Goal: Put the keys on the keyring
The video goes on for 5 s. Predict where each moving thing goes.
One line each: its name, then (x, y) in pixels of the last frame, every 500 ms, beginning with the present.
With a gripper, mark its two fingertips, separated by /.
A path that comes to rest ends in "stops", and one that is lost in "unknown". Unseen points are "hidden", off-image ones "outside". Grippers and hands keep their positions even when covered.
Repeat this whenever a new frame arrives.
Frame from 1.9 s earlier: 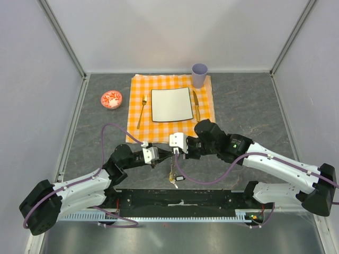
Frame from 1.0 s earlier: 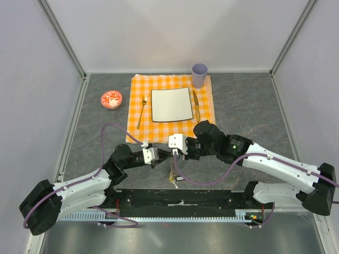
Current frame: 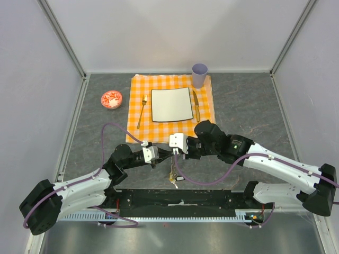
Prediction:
metal keyring disc with blue handle: (173, 164) (173, 164) (173, 164) (170, 157) (181, 161) stops
key with yellow tag: (173, 180) (173, 180) (173, 180) (171, 177) (186, 177) stops
key with black tag: (180, 179) (180, 179) (180, 179) (180, 177) (199, 181) stops
robot's left gripper: (175, 153)/(175, 153) (176, 153)/(176, 153) (176, 153)/(176, 153) (165, 146)/(165, 146) (165, 164)/(165, 164) (165, 161)/(165, 161) (162, 159)/(168, 161) (166, 163)/(170, 164) (169, 163)/(171, 164) (168, 165)/(170, 166) (169, 166)/(170, 166)
robot's right gripper: (179, 151)/(179, 151) (178, 151)/(178, 151) (178, 152)/(178, 152) (181, 147)/(181, 147) (184, 148)/(184, 148) (186, 145)/(186, 145) (186, 142)/(186, 142) stops

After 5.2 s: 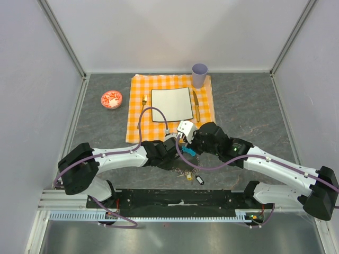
robot's left gripper: (169, 166)/(170, 167) (169, 167)/(169, 167) (167, 160)/(167, 160) (166, 155)/(166, 155) (170, 154)/(170, 154) (157, 163)/(161, 164) (158, 165)/(161, 166) (164, 165)/(166, 165) (165, 162)/(168, 162) (161, 163)/(163, 164) (164, 165)/(165, 165)
robot's right gripper: (187, 141)/(187, 141) (187, 141)/(187, 141) (187, 141)/(187, 141) (182, 148)/(182, 148) (181, 152)/(181, 152) stops

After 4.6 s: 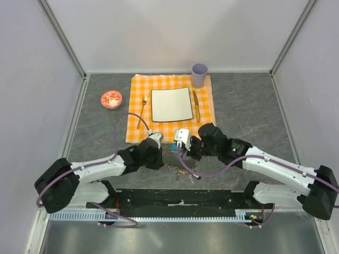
robot's left gripper: (161, 164)/(163, 164) (165, 164)/(166, 165) (167, 162)/(170, 163) (167, 163)/(169, 163) (165, 163)/(167, 164) (167, 160)/(170, 161) (166, 167)/(171, 168) (167, 167)/(170, 167) (167, 162)/(171, 163) (167, 159)/(170, 159) (168, 160)/(169, 160)

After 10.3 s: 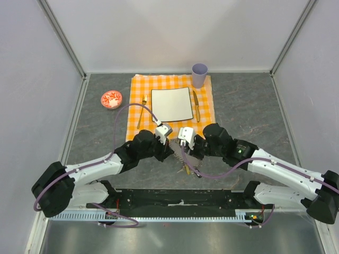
metal keyring disc with blue handle: (185, 154) (183, 156) (182, 158) (183, 160) stops
key with yellow tag: (185, 169) (183, 169) (181, 170) (183, 175) stops
key with black tag: (198, 174) (191, 172) (186, 172) (190, 174) (188, 176) stops
robot's left gripper: (174, 152)/(174, 152) (183, 145)/(183, 145) (184, 149)/(184, 149) stops
robot's right gripper: (183, 149)/(183, 149) (189, 141)/(189, 141) (189, 147)/(189, 147) (189, 151)/(189, 151) stops

